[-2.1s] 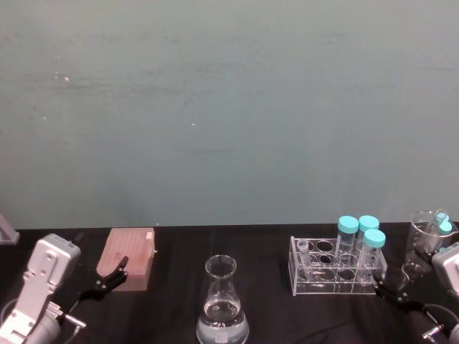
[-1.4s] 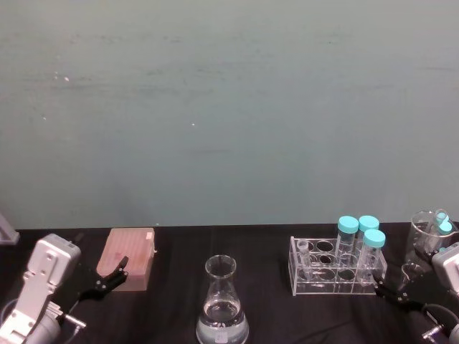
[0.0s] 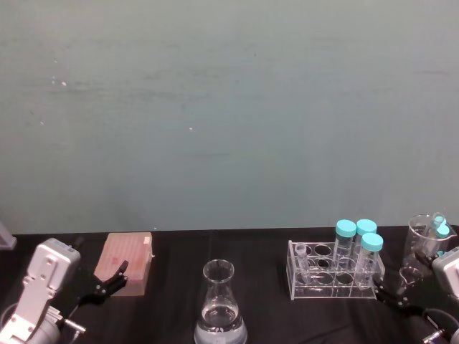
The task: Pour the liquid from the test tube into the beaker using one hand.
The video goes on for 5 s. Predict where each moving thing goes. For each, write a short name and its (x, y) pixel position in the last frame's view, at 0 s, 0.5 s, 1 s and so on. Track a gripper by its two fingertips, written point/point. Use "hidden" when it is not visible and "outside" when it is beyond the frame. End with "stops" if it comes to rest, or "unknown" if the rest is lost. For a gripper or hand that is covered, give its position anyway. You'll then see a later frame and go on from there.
right gripper: (374, 277)/(416, 252) (374, 277)/(416, 252) (354, 272)/(395, 245) (334, 266)/(373, 238) (315, 261)/(352, 232) (296, 261)/(331, 230) (281, 260)/(315, 228) (280, 257)/(314, 227) (280, 257)/(314, 227) (280, 257)/(314, 227) (286, 253)/(308, 233)

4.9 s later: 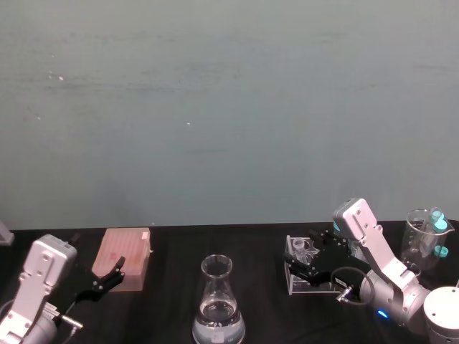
clear plastic test tube: (304, 262) (301, 260) (301, 259) (303, 259) (303, 256) (299, 238) (284, 233) (269, 228) (259, 229) (254, 234) (251, 236)
right gripper: (285, 254)/(310, 231) (292, 248)/(303, 239) (293, 248)/(304, 240) (296, 248)/(306, 241) (296, 245)/(307, 239) (292, 227)/(303, 218) (274, 226)/(285, 215) (257, 225)/(266, 212) (245, 231)/(252, 216) (242, 238)/(246, 223) (240, 242)/(242, 227)

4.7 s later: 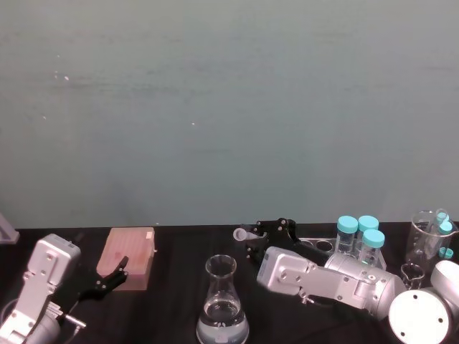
clear plastic test tube: (252, 236) (250, 235) (248, 234) (245, 234) (241, 236) (238, 234) (236, 232) (234, 230) (233, 228) (235, 227) (236, 226)
right gripper: (241, 241)/(243, 226) (240, 242)/(241, 228) (239, 243)/(239, 229) (237, 245)/(235, 232) (236, 247)/(231, 236) (234, 246)/(227, 236) (233, 244)/(225, 235) stops

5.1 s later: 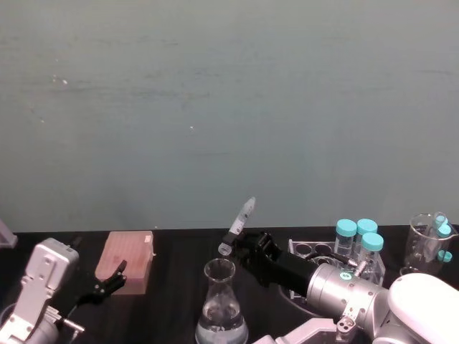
clear plastic test tube: (237, 226) (238, 222) (253, 209) (298, 207) (309, 220) (312, 229) (309, 235) (309, 238) (309, 241) (308, 243) (309, 249)
right gripper: (235, 242)/(225, 235) (235, 234)/(226, 226) (240, 210)/(246, 194) (286, 199)/(298, 188) (301, 207)/(313, 198) (305, 215)/(318, 207) (303, 220)/(315, 212) (302, 224)/(315, 217) (303, 229)/(316, 221) (303, 230)/(316, 222) (295, 231)/(317, 219)

